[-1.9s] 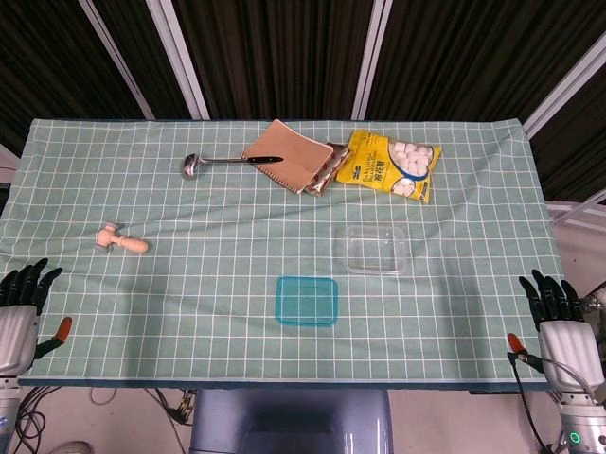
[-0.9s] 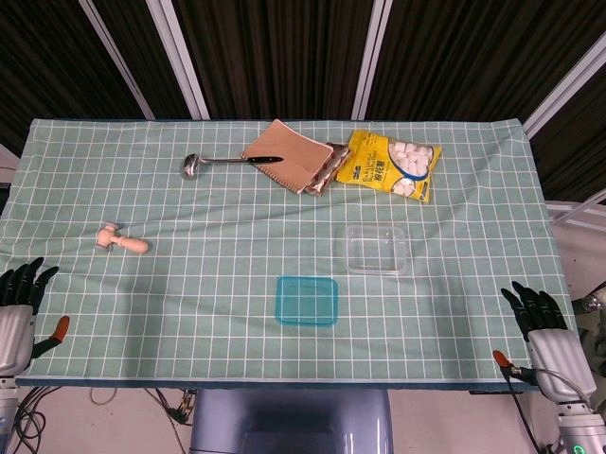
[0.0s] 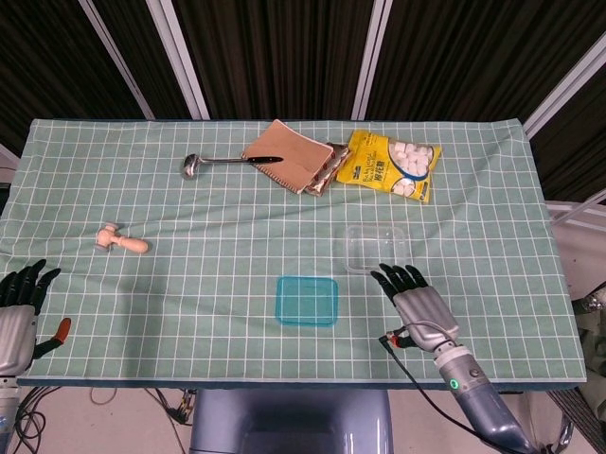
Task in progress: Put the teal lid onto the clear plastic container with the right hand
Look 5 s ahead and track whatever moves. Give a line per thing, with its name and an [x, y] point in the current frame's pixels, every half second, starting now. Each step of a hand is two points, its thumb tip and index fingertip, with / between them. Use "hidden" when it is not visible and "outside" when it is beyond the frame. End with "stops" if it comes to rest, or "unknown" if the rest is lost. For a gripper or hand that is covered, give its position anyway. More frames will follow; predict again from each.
right robot hand: [391, 339]/[371, 272] [353, 328]/[339, 269] [335, 325]/[321, 268] [326, 322]/[313, 265] [319, 327]/[308, 270] [313, 328]/[302, 270] [308, 331]/[300, 274] [306, 330]/[298, 272] [307, 328]/[301, 271] [306, 331]/[298, 273] [303, 331]/[296, 274]

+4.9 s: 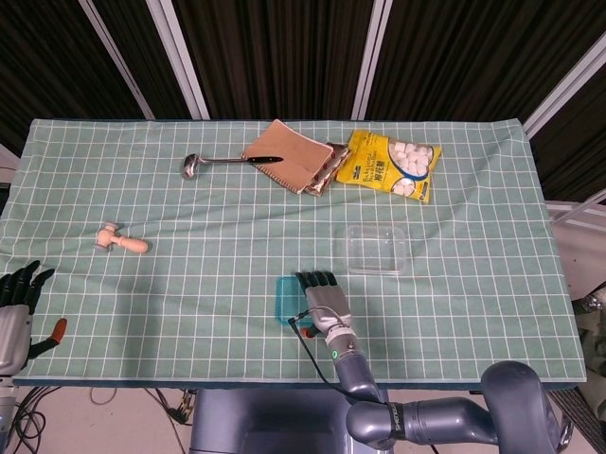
teal lid: [307, 301] [307, 301] [306, 301] [306, 301] [306, 301] [303, 300] [300, 299] [304, 293] [329, 270] [369, 247] [380, 242]
left robot hand: [63, 320]/[54, 270] [63, 320]/[53, 270] [62, 319]/[52, 270] [62, 319]/[51, 270] [61, 320]/[50, 270] [61, 320]/[49, 270] [61, 320]/[50, 270] [62, 320]/[50, 270] [59, 319]/[47, 269] [54, 317]/[42, 269] [53, 316]/[40, 268]
right robot hand: [303, 331]/[296, 274] [302, 331]/[296, 273] [302, 330]/[296, 272] [301, 329]/[295, 271] [301, 329]/[295, 271] [301, 329]/[294, 271] [299, 329]/[292, 270] [305, 326]/[295, 263] [327, 304]/[322, 238] [371, 280]/[363, 216] [381, 272]/[371, 211]

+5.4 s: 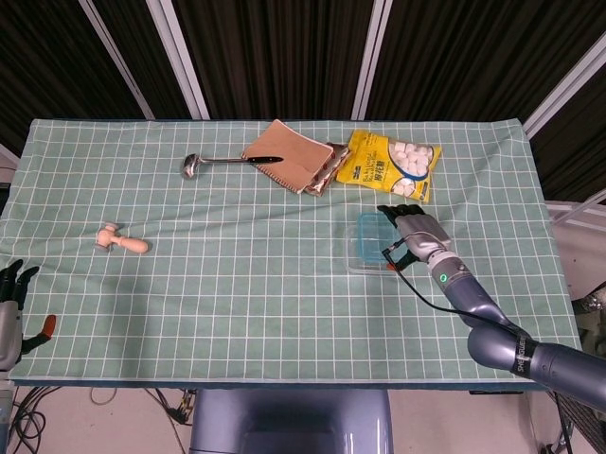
teal lid: [389, 237] [382, 242] [377, 246] stops
right robot hand: [389, 266]/[378, 207] [380, 269]/[373, 212] [375, 273]/[367, 216] [366, 275]/[358, 218] [369, 273]/[361, 216] stops

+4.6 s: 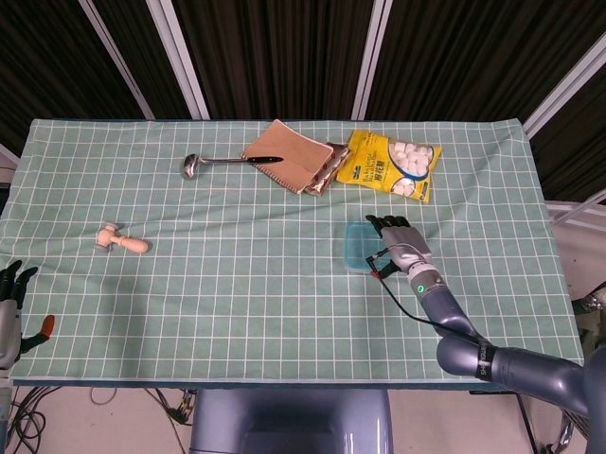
right robot hand: [373, 273]/[366, 217] [371, 274]/[364, 217] [370, 274]/[364, 218] [372, 274]/[365, 220] [376, 275]/[366, 222] [377, 274]/[368, 219] [362, 252]/[355, 209] [358, 245]/[354, 225] [359, 245]/[356, 238] [365, 255]/[362, 248] [367, 264]/[365, 258]

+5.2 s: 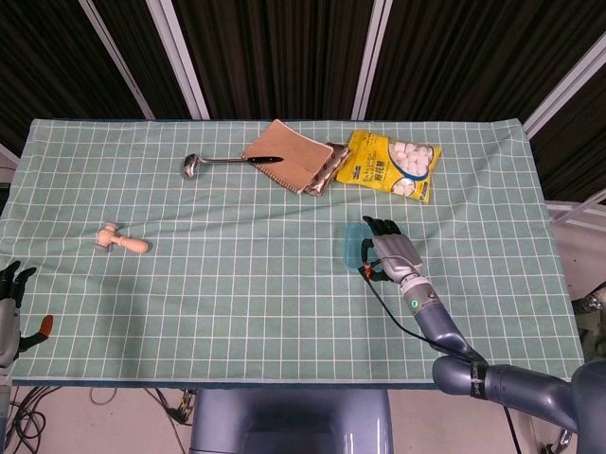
right robot hand: [366, 266]/[365, 260] [365, 269]/[364, 264] [378, 241]/[376, 236] [393, 235]/[391, 229] [397, 235]/[395, 229] [397, 237]/[396, 231] [397, 239]/[396, 233] [394, 241]/[393, 236] [389, 248]/[388, 244] [385, 261]/[384, 257] [386, 270]/[385, 265]

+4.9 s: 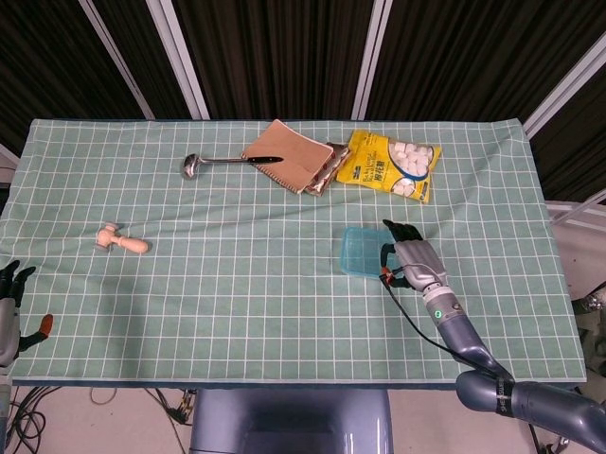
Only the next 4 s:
right robot hand: [384, 270]/[383, 265] [391, 272]/[390, 268] [390, 276]/[389, 271] [387, 277]/[386, 272] [384, 276]/[383, 271] [384, 273]/[383, 268] [388, 254]/[388, 212] [436, 260]/[441, 206] [490, 321]/[494, 268]

